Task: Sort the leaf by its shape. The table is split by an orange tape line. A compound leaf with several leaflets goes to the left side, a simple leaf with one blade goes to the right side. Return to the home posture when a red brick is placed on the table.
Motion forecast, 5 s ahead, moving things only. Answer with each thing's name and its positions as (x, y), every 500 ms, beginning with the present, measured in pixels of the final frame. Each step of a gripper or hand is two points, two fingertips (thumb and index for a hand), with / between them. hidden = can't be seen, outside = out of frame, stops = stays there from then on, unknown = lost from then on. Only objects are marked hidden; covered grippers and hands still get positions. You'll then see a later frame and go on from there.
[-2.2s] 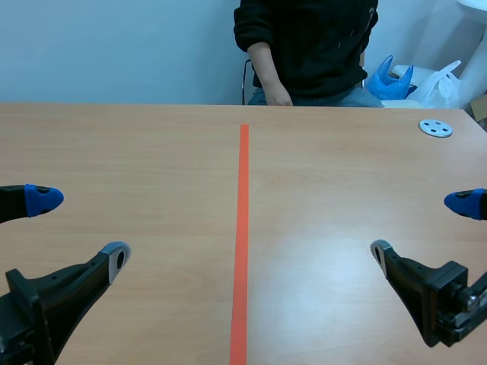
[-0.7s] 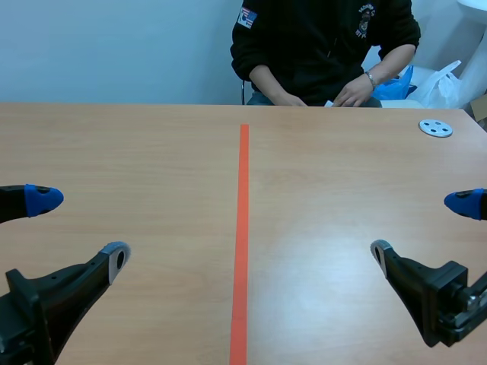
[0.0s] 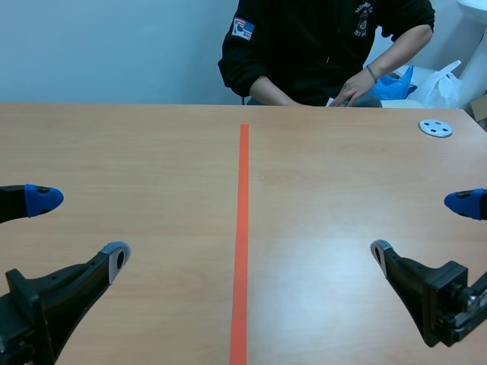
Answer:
white card with fern leaf: (331, 118) (307, 87) (283, 137) (260, 186) (241, 226) (241, 226) (241, 226) (241, 226) (240, 226) (248, 217) (262, 202)
hand on the left: (318, 112)/(315, 122) (301, 106)/(302, 117) (294, 128)/(272, 137) (287, 150)/(242, 156) (281, 161)/(225, 166) (280, 127)/(255, 136) (279, 114)/(268, 125) stops
hand on the right: (338, 99)/(330, 107) (383, 118)/(390, 128) outside outside outside (383, 115)/(390, 125) (401, 93)/(407, 101) (401, 99)/(408, 105) (403, 108)/(411, 111) (412, 104)/(418, 107) (413, 102)/(419, 106)
robot's right gripper: (381, 244)/(450, 203) (381, 244)/(450, 203) (381, 244)/(450, 203) (381, 244)/(450, 203) (373, 225)/(439, 187) (319, 240)/(370, 208) (249, 244)/(295, 211) (198, 240)/(246, 205) (216, 233)/(238, 215) (224, 222)/(228, 219) (253, 194)/(256, 191)

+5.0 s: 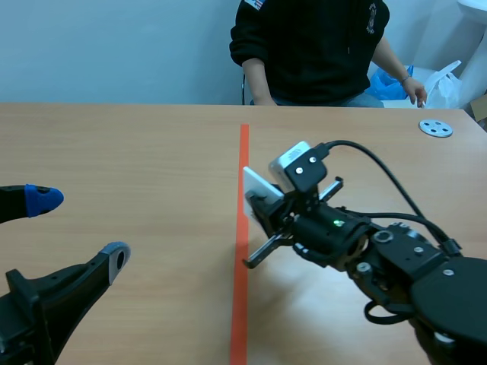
white card with fern leaf: (262, 202) (390, 173) (472, 160) (485, 215) (469, 220) (463, 219) stops
white card with branching lobed leaf: hidden (430, 110) (422, 84) (377, 122) hidden hidden hidden hidden hidden hidden (252, 186)
hand on the left: (279, 116)/(270, 128) (279, 116)/(270, 128) (280, 116)/(272, 128) (280, 116)/(272, 128) (280, 116)/(272, 128) (281, 116)/(272, 128) (281, 116)/(273, 128) (282, 116)/(274, 128) outside outside (252, 211)/(226, 215)
hand on the right: (413, 102)/(419, 106) (424, 95)/(432, 96) (408, 59)/(433, 69) (368, 105)/(377, 108) (364, 113)/(370, 119) (367, 116)/(373, 123) (366, 116)/(372, 123) (362, 115)/(367, 122) (356, 113)/(360, 120) (353, 112)/(357, 119) outside
robot's right gripper: (253, 194)/(256, 191) (383, 162)/(386, 162) (470, 147)/(474, 147) outside (461, 207)/(473, 208) (436, 190)/outside (456, 177)/outside (386, 182)/(462, 154) (370, 227)/(449, 194) stops

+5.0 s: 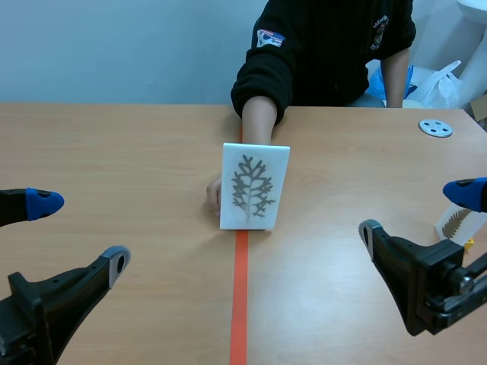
white card with branching lobed leaf: (252, 186) (242, 200) (242, 205) (242, 205) (242, 205) (242, 205) (240, 206) (243, 205) (266, 186) (339, 163) (421, 172)
hand on the left: (252, 211)/(226, 215) (261, 188)/(227, 195) (280, 141)/(235, 153) outside outside outside outside outside outside outside outside
robot's right gripper: (370, 225)/(449, 192) (370, 225)/(449, 192) (374, 220)/(445, 191) (317, 229)/(371, 199) (253, 224)/(301, 196) (210, 225)/(257, 193) (226, 216)/(244, 204) (234, 211)/(237, 209) (255, 189)/(257, 188) (326, 161)/(330, 159) (423, 180)/(427, 180)

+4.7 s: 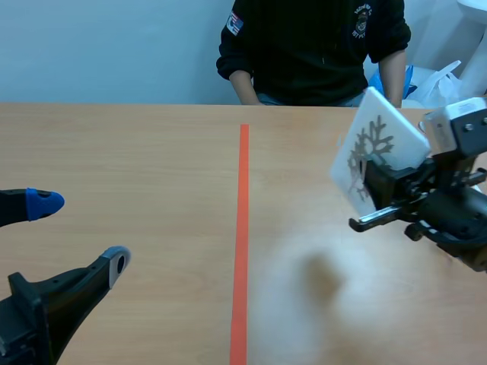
white card with branching lobed leaf: (378, 156) (449, 182) (456, 206) (463, 229) (464, 233) stops
white card with ginkgo leaf: hidden hidden hidden hidden hidden (415, 110) (376, 118) hidden hidden hidden hidden
hand on the right: outside (409, 111)/(421, 116) (400, 114)/(411, 120) (392, 117)/(401, 123) (414, 104)/(423, 108) (408, 96)/(418, 99) (357, 100)/(369, 106) (338, 103)/(351, 109) (335, 105)/(348, 111) (334, 105)/(347, 111) outside
robot's right gripper: (366, 161)/(370, 160) (439, 188)/(443, 187) (452, 224)/(456, 224) (457, 229)/(462, 230) (439, 220)/(480, 226) (458, 152)/outside (431, 137)/outside (409, 154)/(481, 118) (308, 241)/(373, 191) (337, 253)/(413, 223) (341, 251)/(416, 217)

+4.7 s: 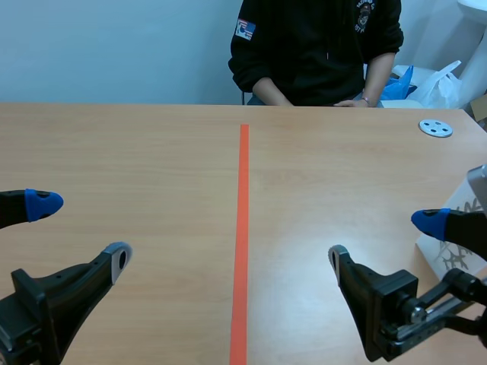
white card with ginkgo leaf: hidden hidden hidden (244, 233) (244, 233) (244, 233) (244, 233) (244, 233) (244, 233) (228, 227) (143, 197)
hand on the left: outside outside outside (280, 222)/(209, 226) (293, 133)/(262, 144) (283, 114)/(269, 125) (280, 114)/(268, 124) (279, 114)/(268, 125) (279, 114)/(268, 125) (280, 114)/(269, 125) (283, 114)/(272, 124)
robot's left gripper: (62, 207)/(123, 245) (62, 208)/(123, 245) (62, 208)/(123, 246) (64, 224)/(124, 263) (100, 213)/(154, 254) (152, 224)/(194, 263) (212, 219)/(251, 258) (238, 221)/(265, 246) (243, 227)/(251, 234) (246, 228)/(246, 229) (161, 140)/(161, 140)
robot's right gripper: (339, 250)/(416, 220) (343, 238)/(417, 201) (333, 239)/(406, 200) (333, 239)/(406, 200) (333, 239)/(406, 200) (334, 240)/(406, 200) (339, 242)/(412, 200) (339, 242)/(413, 198) stops

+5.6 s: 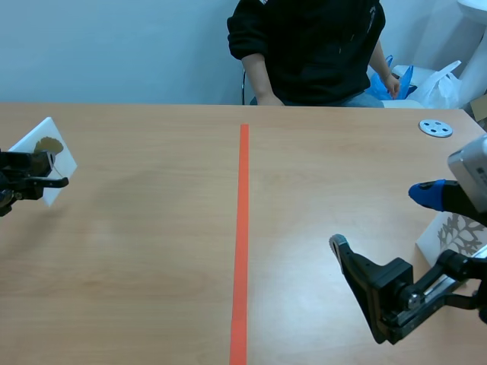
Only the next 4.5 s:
white card with ginkgo leaf: (42, 161) (38, 182) (34, 202) (33, 206) stops
narrow white card with foxtail grass: hidden hidden hidden hidden hidden (327, 118) (321, 110) (271, 133) (237, 191) (239, 203)
hand on the left: (288, 113)/(277, 124) (289, 115)/(279, 125) (290, 116)/(281, 127) (292, 116)/(284, 126) (299, 114)/(292, 125) (310, 114)/(303, 124) (314, 116)/(307, 125) (279, 152)/(266, 160) (258, 215)/(211, 215) (273, 196)/(204, 199)
hand on the right: (389, 92)/(394, 98) (415, 100)/(424, 103) (441, 108)/(453, 108) (406, 108)/(416, 109) (353, 106)/(359, 109) (348, 106)/(355, 109) (362, 106)/(370, 109) outside outside outside
robot's left gripper: (47, 157)/(47, 157) (22, 192)/(22, 192) (26, 202)/(43, 199) outside/(52, 148) (51, 148)/(107, 166) (105, 190)/(162, 219) (111, 193)/(168, 219) (110, 189)/(168, 215) (110, 189)/(168, 215) (111, 190)/(169, 218)

